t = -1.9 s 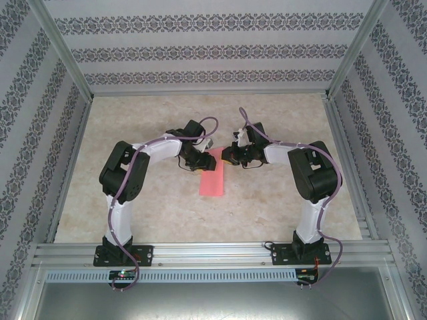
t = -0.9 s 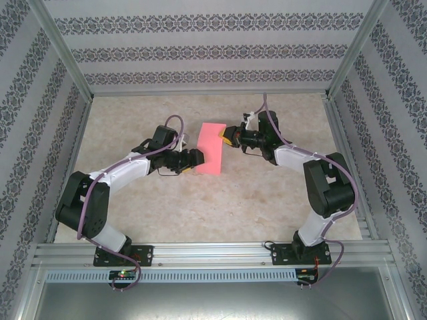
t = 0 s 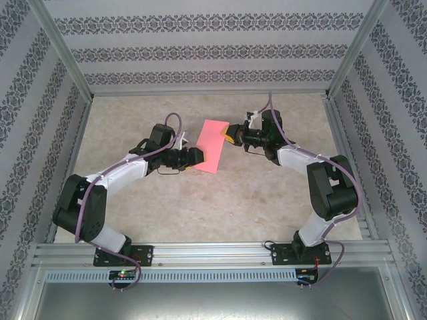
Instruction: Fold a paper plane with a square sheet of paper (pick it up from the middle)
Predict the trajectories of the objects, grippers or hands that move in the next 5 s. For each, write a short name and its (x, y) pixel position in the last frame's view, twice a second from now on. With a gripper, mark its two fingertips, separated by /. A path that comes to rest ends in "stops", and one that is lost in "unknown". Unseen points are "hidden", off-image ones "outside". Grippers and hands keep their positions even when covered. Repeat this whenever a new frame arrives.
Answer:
pink sheet of paper: (211, 146) (212, 148) (213, 150) (214, 157) (218, 164) (222, 164) stops
robot's left gripper: (198, 163)/(206, 160) (196, 166)/(203, 163) (198, 167)/(199, 166) (203, 170)/(204, 169) (208, 174)/(208, 173) (207, 176)/(208, 176) (209, 177)/(210, 177) (209, 176)/(211, 175) (208, 177)/(211, 176) (214, 171)/(215, 171) (220, 172)/(221, 172)
robot's right gripper: (223, 133)/(223, 133) (224, 135)/(224, 135) (224, 137)/(224, 137) (224, 145)/(224, 145) (225, 152)/(227, 154) (237, 155)/(245, 159) (233, 156)/(236, 158) (230, 163)/(232, 164) stops

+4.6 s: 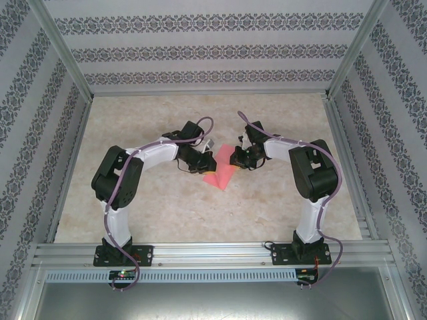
robot's left gripper: (215, 172)/(216, 172) (221, 172)/(222, 172) (224, 172)/(225, 172) (225, 171)/(225, 171) (224, 172)/(225, 172) (226, 171)/(227, 171) (227, 171)/(228, 171) stops

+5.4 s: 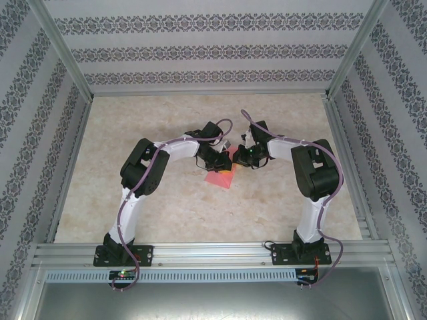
robot's right gripper: (233, 162)/(234, 163) (233, 162)/(234, 163) (233, 162)/(234, 163) (233, 163)/(234, 163) (235, 162)/(236, 162) (239, 163)/(239, 163) (239, 168)/(240, 168) (233, 168)/(233, 168) (234, 172)/(234, 172) stops

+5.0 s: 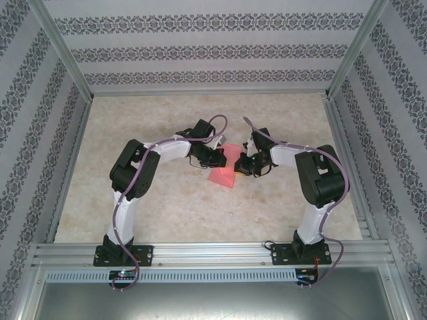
robot's right gripper: (235, 172)/(235, 172) (235, 171)/(236, 171) (235, 168)/(236, 169) (226, 173)/(227, 173) (228, 180)/(228, 180) (228, 180)/(229, 180) (230, 182)/(230, 183) (231, 185)/(231, 186) (231, 189)/(231, 189) (229, 185)/(230, 185) (226, 179)/(226, 179)

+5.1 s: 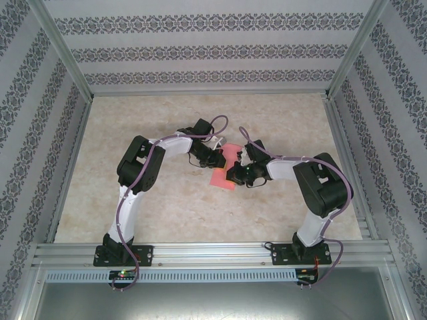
robot's left gripper: (224, 169)/(225, 169) (224, 168)/(225, 168) (224, 167)/(224, 167) (221, 158)/(222, 158) (231, 174)/(232, 174) (230, 179)/(230, 179) (224, 172)/(224, 172) (218, 163)/(218, 163) (215, 159)/(216, 159) (213, 153)/(219, 152) (206, 163)/(215, 162)
robot's right gripper: (226, 179)/(226, 180) (230, 187)/(231, 187) (231, 188)/(231, 189) (230, 189)/(230, 189) (230, 189)/(230, 189) (230, 189)/(231, 189) (231, 188)/(232, 188) (231, 188)/(232, 188) (232, 189)/(233, 189) (234, 167)/(240, 170) (231, 167)/(238, 168)

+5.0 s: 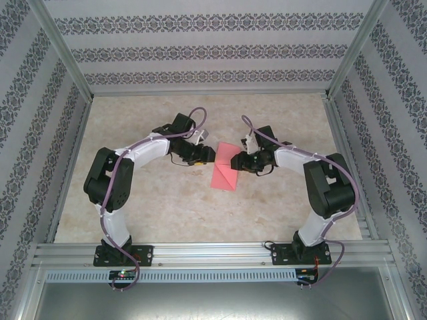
pink sheet of paper: (226, 166) (226, 166) (225, 167) (223, 161) (221, 155) (220, 145) (219, 147) (223, 145) (224, 143) (225, 141) (227, 140)
robot's left gripper: (206, 163)/(215, 162) (206, 165)/(215, 163) (203, 158)/(214, 156) (206, 149)/(214, 144) (212, 148)/(219, 142) (221, 143)/(226, 136) (222, 144)/(226, 138) (222, 148)/(225, 146) (222, 149)/(223, 148) (224, 145)/(224, 144) (226, 145)/(227, 144)
robot's right gripper: (231, 167)/(238, 168) (227, 168)/(232, 169) (226, 167)/(226, 167) (224, 151)/(224, 151) (224, 140)/(224, 140) (225, 139)/(225, 139) (226, 142)/(226, 142) (226, 143)/(226, 143) (229, 141)/(231, 143) (236, 148)/(240, 154) (227, 149)/(230, 155)

